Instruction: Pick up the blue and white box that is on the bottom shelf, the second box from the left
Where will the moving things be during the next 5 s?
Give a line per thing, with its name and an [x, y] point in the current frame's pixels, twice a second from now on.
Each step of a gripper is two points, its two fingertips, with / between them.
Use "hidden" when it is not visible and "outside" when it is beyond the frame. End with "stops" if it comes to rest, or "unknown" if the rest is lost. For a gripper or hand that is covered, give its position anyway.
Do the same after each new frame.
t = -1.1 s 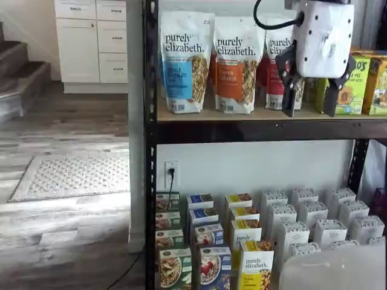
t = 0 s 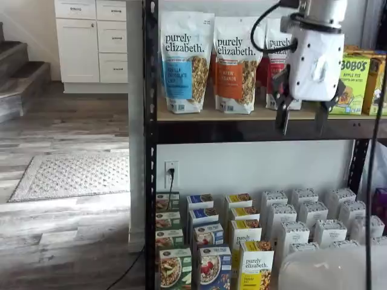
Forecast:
white gripper with black fingers: [282, 134]/[319, 134] [269, 160]/[305, 161] [256, 187]/[290, 188] [244, 207]/[276, 208] [236, 222]/[268, 222] [230, 234]/[261, 235] [227, 239]/[256, 240] [222, 244]/[251, 243] [219, 250]/[247, 247] [215, 257]/[242, 254] [216, 257]/[242, 254]

